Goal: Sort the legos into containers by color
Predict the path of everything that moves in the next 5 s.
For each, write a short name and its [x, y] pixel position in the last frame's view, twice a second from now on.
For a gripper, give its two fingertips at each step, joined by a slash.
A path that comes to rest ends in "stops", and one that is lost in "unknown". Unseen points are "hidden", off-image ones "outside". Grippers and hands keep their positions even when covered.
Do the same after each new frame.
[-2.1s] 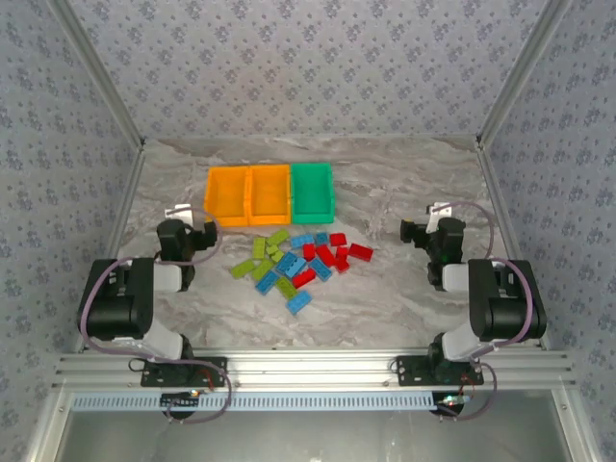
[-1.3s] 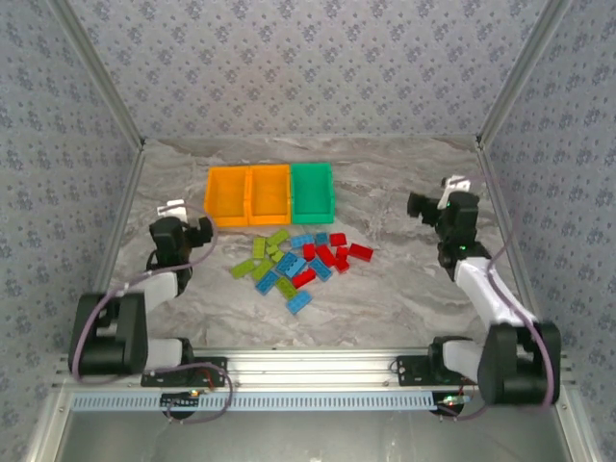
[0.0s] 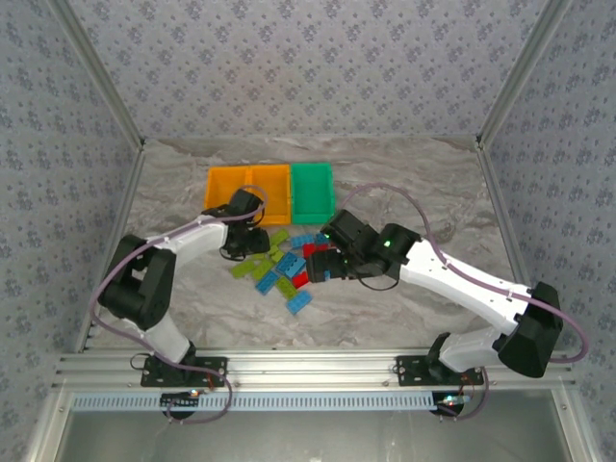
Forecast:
green rectangular lego: [259, 247] [253, 248] hidden hidden hidden [222, 201] stops
red rectangular lego: hidden hidden hidden hidden hidden [361, 252] [361, 252] [362, 252] hidden [307, 197] [308, 196]
robot's left gripper: [246, 250]/[263, 247] [246, 250]/[258, 248] [239, 243]/[248, 241] [217, 196]/[227, 193] [213, 182]/[229, 176] [260, 224]/[283, 243] [265, 259]/[280, 297] [259, 254]/[277, 291] [236, 235]/[263, 265] [236, 237]/[262, 266] [235, 256]/[268, 268]
robot's right gripper: [315, 271]/[352, 267] [312, 271]/[348, 266] [300, 271]/[337, 264] [299, 263]/[337, 257] [315, 262]/[353, 259] [361, 246]/[395, 249] [353, 255]/[377, 249] [359, 252]/[366, 249] [314, 189]/[322, 188] [304, 191]/[322, 187] [321, 215]/[351, 205]

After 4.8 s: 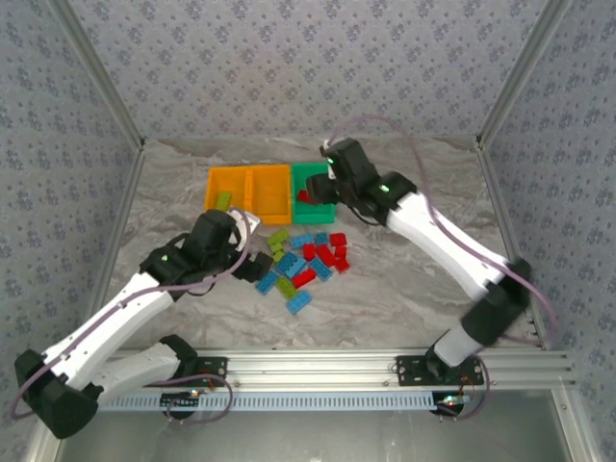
blue rectangular lego: [267, 282] [267, 282] [269, 282] hidden hidden hidden [280, 199] stops
small red lego: [342, 265] hidden hidden hidden hidden [342, 265] hidden hidden hidden hidden [311, 206]
robot's left gripper: [235, 239]/[266, 258] [243, 279]/[268, 289] [256, 286]/[269, 290] [263, 282]/[272, 285] [258, 206]/[268, 206] [262, 191]/[276, 191] [257, 228]/[274, 242] [258, 272]/[273, 305] [260, 274]/[274, 312] [254, 261]/[274, 296] [238, 259]/[268, 281]
robot's right gripper: [314, 185]/[337, 180] [323, 265]/[359, 251] [322, 266]/[360, 253] [313, 273]/[350, 262] [331, 264]/[368, 258] [343, 272]/[380, 270] [342, 267]/[371, 270] [335, 269]/[355, 266] [341, 264]/[351, 262] [306, 196]/[316, 195] [306, 195]/[320, 192]

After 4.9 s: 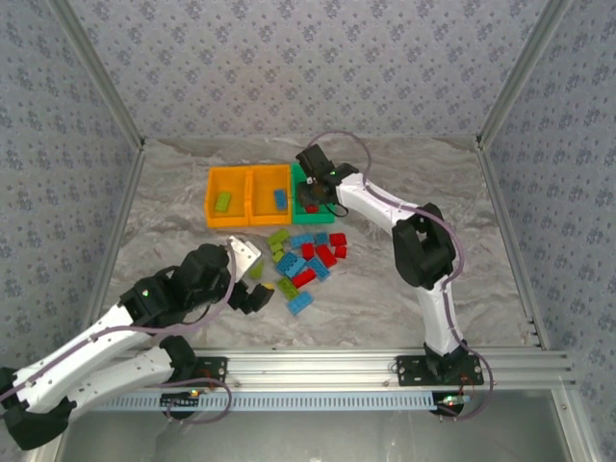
green rectangular lego: hidden hidden hidden [237, 265] hidden [236, 200] hidden [240, 199] stops
blue rectangular lego: [299, 302] [299, 302] [299, 302] [299, 302] [299, 302] [299, 302] [299, 302] hidden hidden hidden [268, 200]
robot's left gripper: [242, 258]/[270, 284] [208, 265]/[242, 265] [216, 278]/[244, 276] [229, 267]/[240, 267] [224, 224]/[233, 222] [222, 193]/[236, 191] [242, 197]/[257, 200] [241, 266]/[257, 304] [244, 280]/[253, 319] [242, 254]/[263, 289] [222, 240]/[252, 262]
robot's right gripper: [306, 196]/[320, 193] [317, 208]/[339, 202] [337, 244]/[363, 238] [336, 244]/[363, 239] [308, 260]/[333, 250] [321, 256]/[347, 248] [317, 266]/[345, 258] [289, 316]/[320, 299] [292, 308]/[307, 298] [288, 223]/[307, 216] [262, 189]/[284, 181]

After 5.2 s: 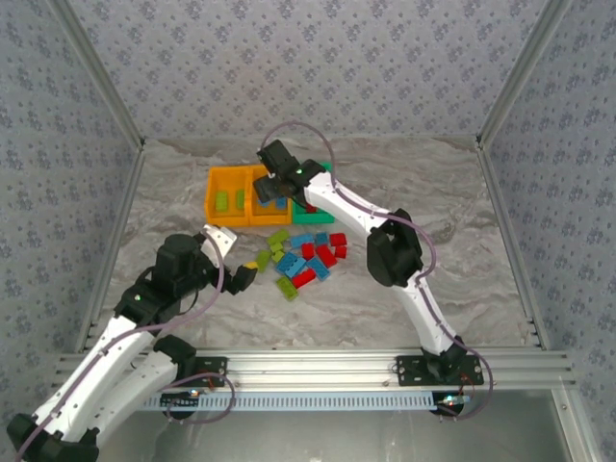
green rectangular lego: [262, 261] [262, 261] [262, 261] [256, 260] [245, 242] [231, 219] hidden [226, 210] stops
robot's left gripper: [224, 241]/[253, 263] [228, 244]/[257, 252] [238, 265]/[262, 270] [250, 262]/[260, 263] [240, 225]/[248, 225] [223, 190]/[239, 189] [252, 199]/[268, 208] [266, 267]/[276, 292] [269, 270]/[278, 295] [268, 265]/[280, 299] [257, 252]/[275, 288]
robot's right gripper: [264, 189]/[287, 179] [301, 226]/[335, 207] [332, 287]/[366, 271] [335, 284]/[370, 270] [316, 282]/[349, 267] [323, 280]/[356, 268] [340, 264]/[375, 264] [338, 260]/[366, 257] [332, 249]/[347, 251] [346, 249]/[356, 250] [317, 186]/[328, 186]

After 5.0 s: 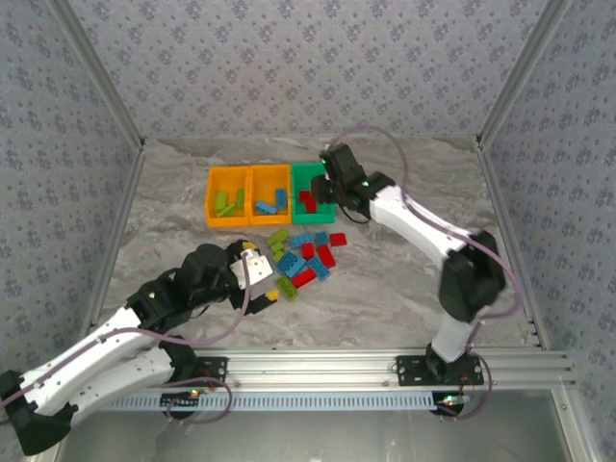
small green lego: [276, 247] hidden hidden hidden hidden hidden hidden [233, 191] stops
robot's left gripper: [257, 253]/[275, 289] [250, 245]/[277, 272] [248, 246]/[281, 244] [264, 256]/[285, 249] [270, 250]/[280, 246] [243, 218]/[252, 215] [216, 190]/[230, 183] [249, 181]/[270, 184] [271, 251]/[282, 289] [268, 254]/[276, 296] [269, 256]/[276, 298]
robot's right gripper: [318, 188]/[329, 188] [310, 182]/[328, 181] [347, 215]/[382, 213] [335, 280]/[371, 273] [330, 282]/[367, 275] [324, 280]/[360, 273] [321, 271]/[357, 265] [323, 254]/[359, 253] [331, 242]/[358, 240] [331, 239]/[353, 238] [333, 239]/[347, 238]

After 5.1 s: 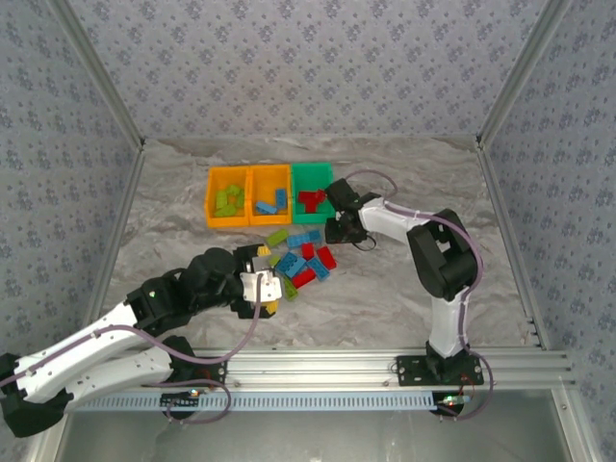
blue rectangular lego: [319, 269] [319, 269] [319, 269] [319, 269] [319, 269] [318, 267] [317, 265] [317, 265] hidden hidden [306, 225]
robot's left gripper: [269, 256]/[276, 297] [259, 236]/[277, 274] [261, 234]/[281, 271] [286, 220]/[311, 244] [288, 229]/[312, 257] [266, 275]/[272, 315] [267, 278]/[271, 317] [268, 275]/[273, 314] [269, 275]/[274, 314] [270, 279]/[273, 319] [239, 228]/[265, 259]
robot's right gripper: [333, 238]/[346, 238] [326, 201]/[342, 201] [309, 182]/[332, 180] [344, 226]/[372, 221] [340, 295]/[365, 289] [320, 282]/[341, 277] [311, 278]/[329, 272] [310, 263]/[325, 258] [310, 276]/[325, 271] [321, 271]/[331, 267] [277, 209]/[289, 207]

